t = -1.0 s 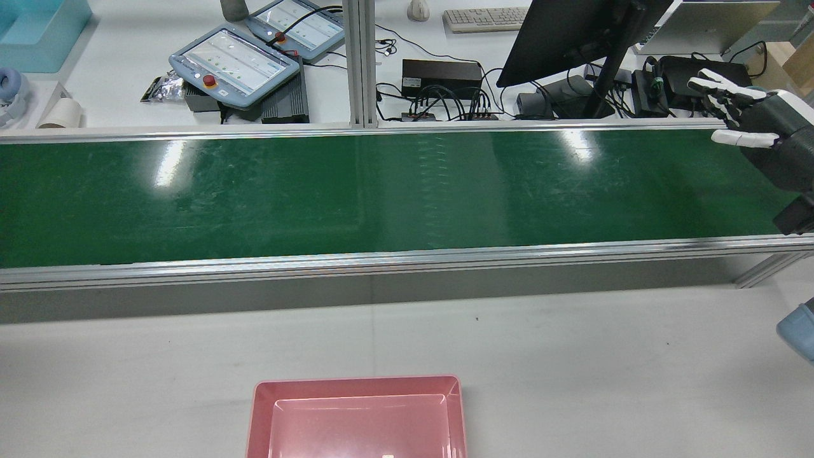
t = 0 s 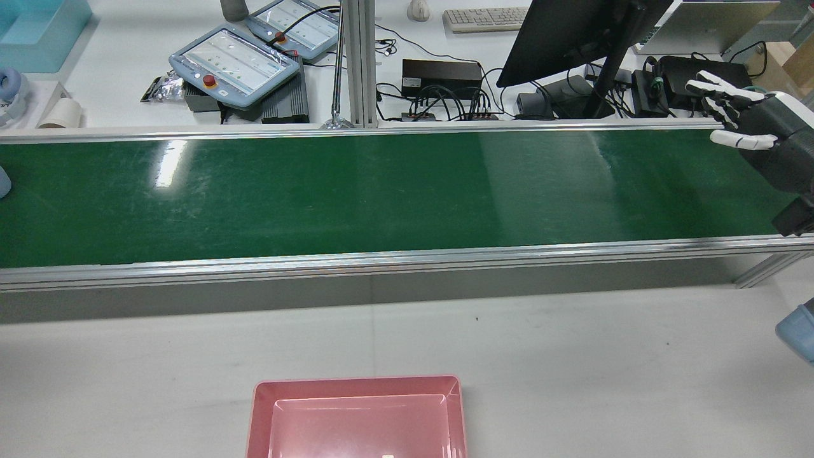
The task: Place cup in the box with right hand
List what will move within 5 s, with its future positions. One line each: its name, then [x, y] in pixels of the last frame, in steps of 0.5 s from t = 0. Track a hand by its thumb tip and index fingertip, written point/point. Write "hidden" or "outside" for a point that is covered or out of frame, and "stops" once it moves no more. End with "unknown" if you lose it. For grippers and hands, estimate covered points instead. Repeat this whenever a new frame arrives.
blue plastic cup: [1, 179] [52, 168] [111, 160] [181, 158] [251, 156] [321, 154] [389, 152] [448, 151] [508, 149] [563, 150] [616, 151]
right robot hand: [711, 136]/[687, 84] [703, 138]/[685, 84] [705, 147]/[682, 86] [697, 147]/[677, 83] [691, 147]/[667, 82] [676, 147]/[656, 86] [663, 147]/[647, 91] [660, 152]/[641, 96] [656, 158]/[636, 102] [651, 160]/[630, 110] [645, 161]/[625, 120]

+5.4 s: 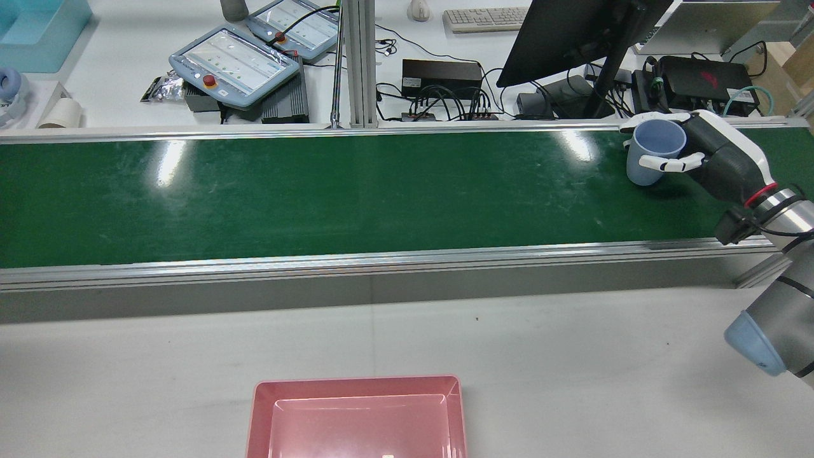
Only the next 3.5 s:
blue plastic cup: [654, 151] [697, 96] [615, 106] [491, 260] [401, 426] [393, 452] [409, 454] [420, 455]
right robot hand: [641, 162]/[621, 127] [677, 108]/[655, 73] [595, 135]/[561, 90] [484, 314]/[428, 246] [434, 442]/[352, 341] [418, 443]/[351, 344] [546, 238]/[509, 166] [628, 108]/[608, 52]

